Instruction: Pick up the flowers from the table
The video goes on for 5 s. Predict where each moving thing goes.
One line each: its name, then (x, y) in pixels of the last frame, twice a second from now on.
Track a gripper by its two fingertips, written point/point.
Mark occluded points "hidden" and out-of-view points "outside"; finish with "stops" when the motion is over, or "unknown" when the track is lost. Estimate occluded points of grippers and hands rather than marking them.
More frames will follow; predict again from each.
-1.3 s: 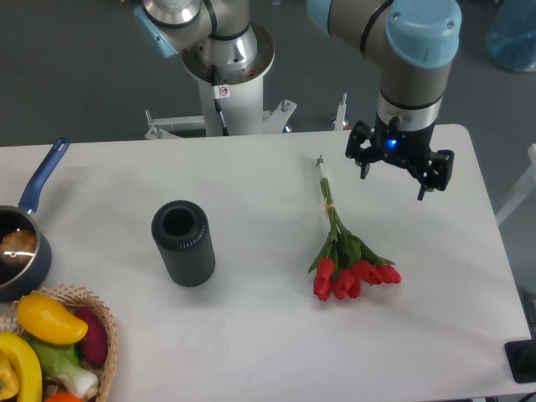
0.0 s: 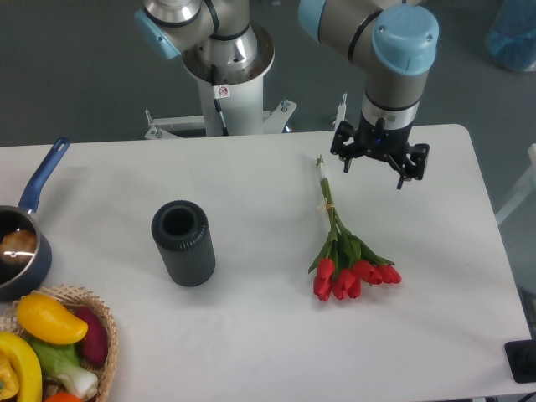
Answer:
bouquet of red tulips: (346, 250) (346, 250) (346, 250) (346, 250) (346, 250) (346, 250) (346, 250) (350, 250) (358, 251) (365, 251) (382, 259)
gripper: (397, 184)/(349, 169) (386, 192)/(341, 182) (378, 220)/(334, 211) (378, 229)/(335, 221) (375, 233)/(333, 226) (368, 238)/(326, 231) (363, 240)/(325, 234) (355, 242)/(329, 238) (350, 238)/(342, 237) (360, 237)/(353, 236) (377, 239)/(368, 238)

